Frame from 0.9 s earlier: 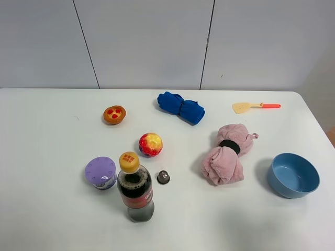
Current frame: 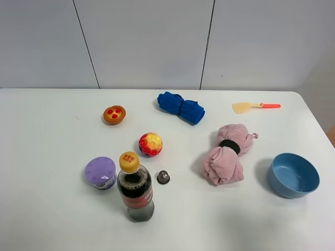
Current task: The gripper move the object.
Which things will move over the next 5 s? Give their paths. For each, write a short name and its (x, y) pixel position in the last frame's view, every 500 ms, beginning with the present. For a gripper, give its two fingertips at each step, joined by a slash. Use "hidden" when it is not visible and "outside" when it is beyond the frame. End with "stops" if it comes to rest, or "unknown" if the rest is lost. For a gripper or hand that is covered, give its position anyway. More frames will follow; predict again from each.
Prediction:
rolled blue cloth: (181, 108) (181, 108) (181, 108) (181, 108) (181, 108) (182, 101) (184, 86) (212, 72) (246, 76) (276, 123) (277, 125)
black robot gripper: outside (304, 105)/(323, 101) (235, 92)/(260, 85) (192, 95)/(217, 86) (183, 113)/(203, 104) (182, 110)/(195, 103) (184, 89)/(191, 87) (212, 75)/(220, 72) (245, 81)/(254, 78) (272, 133)/(282, 129) (273, 132)/(283, 130)

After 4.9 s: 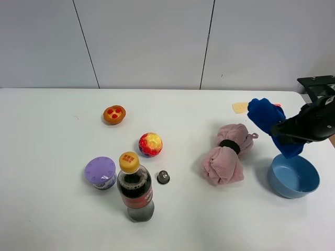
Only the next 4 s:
rolled blue cloth: (276, 127) (278, 119) (272, 125) (268, 131) stops
black robot gripper: (273, 135)/(283, 132) (273, 123)/(285, 125) (266, 126)/(279, 130) (260, 136)/(288, 136) (282, 96)/(314, 96) (304, 58)/(334, 59) outside outside outside

